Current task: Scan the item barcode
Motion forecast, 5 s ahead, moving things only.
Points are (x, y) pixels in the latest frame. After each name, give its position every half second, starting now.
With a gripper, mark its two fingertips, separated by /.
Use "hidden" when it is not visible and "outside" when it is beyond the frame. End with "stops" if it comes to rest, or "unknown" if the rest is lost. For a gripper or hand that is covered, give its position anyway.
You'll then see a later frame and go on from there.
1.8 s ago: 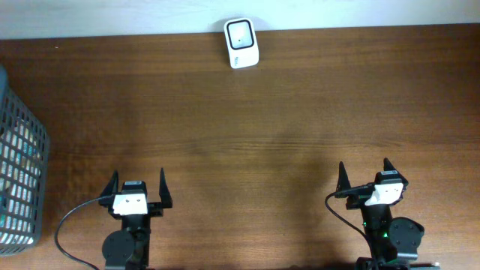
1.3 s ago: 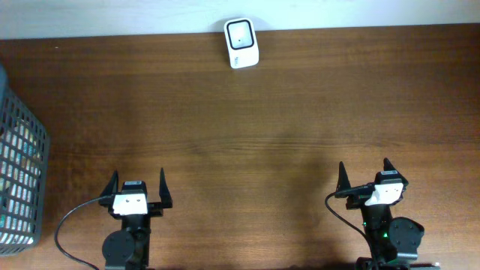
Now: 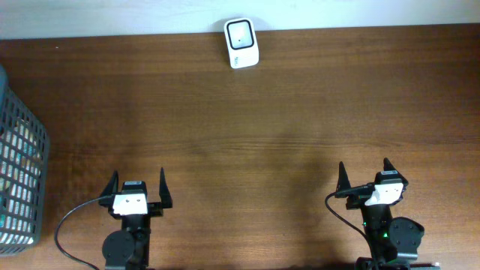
robot's left gripper: (117, 172)/(159, 170) (116, 172)/(159, 170) (101, 163)/(148, 159) (97, 63)/(152, 80) (71, 33)/(123, 36) outside outside outside (80, 54)/(86, 53) (161, 121)/(167, 120) (22, 45)/(70, 31)

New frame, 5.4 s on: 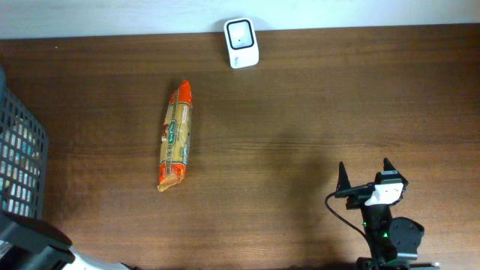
robot's left gripper: outside outside/(19, 143) (6, 150)/(15, 148) outside (56, 49)/(56, 49) (236, 115)/(236, 115) (119, 35)/(160, 36) outside outside/(18, 178) (18, 187)/(28, 182) outside

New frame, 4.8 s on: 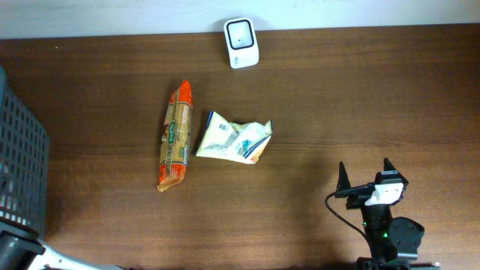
orange spaghetti packet: (175, 136) (175, 136) (177, 136) (182, 138) stops
white tube with gold cap: hidden (80, 76) (126, 121) (147, 146) stops
robot's left gripper: (4, 180)/(7, 178) (44, 48)/(48, 47) (152, 129)/(155, 128) (126, 85)/(162, 82) outside outside outside outside outside/(11, 151) outside outside

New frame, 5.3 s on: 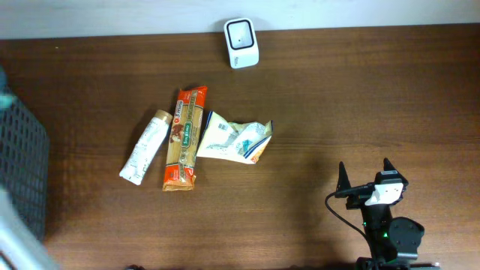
cream snack bag: (233, 140) (238, 141) (246, 142) stops
teal wipes packet: (2, 97) (204, 103) (287, 142) (297, 133) stops
small teal tissue pack: hidden hidden hidden hidden hidden hidden hidden (17, 148) (22, 135) stops
robot's left gripper: outside (220, 115)/(233, 114) (267, 137)/(293, 156) (57, 46)/(104, 37) outside (1, 234)/(17, 205) (5, 224)/(5, 224) outside outside outside (4, 147)/(22, 124)

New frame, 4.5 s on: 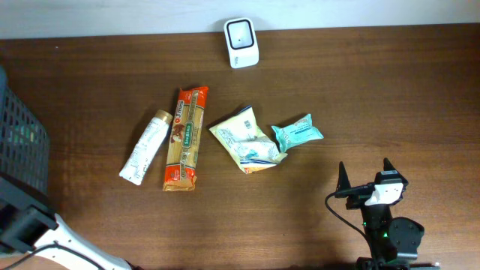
small teal tissue pack: (23, 134) (23, 134) (24, 137) (26, 95) (85, 105) (173, 142) (208, 157) stops
robot's left gripper: outside (4, 147)/(22, 124) (13, 136)/(15, 133) outside (191, 105)/(194, 104) (118, 75)/(151, 71) outside outside outside (128, 54)/(128, 54) (291, 123)/(294, 126)

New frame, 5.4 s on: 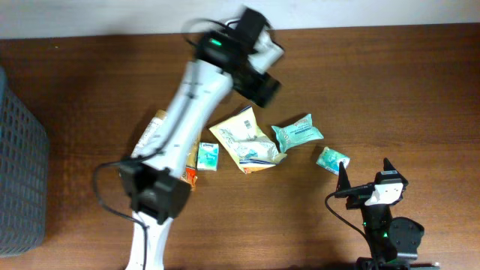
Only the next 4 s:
small teal tissue pack: (333, 161) (333, 161) (333, 161) (333, 161) (324, 162) (315, 165) (304, 139) (275, 53) (247, 55)
robot's left gripper: (244, 81)/(275, 100) (52, 59)/(96, 52) (33, 66)/(77, 56) stops
robot's right gripper: (343, 163)/(383, 159) (331, 166)/(368, 157) (333, 136)/(372, 121) (330, 157)/(356, 152) (319, 167)/(332, 167) (320, 168)/(333, 167) (309, 142)/(309, 142) (286, 55)/(286, 55) (241, 65)/(242, 65)

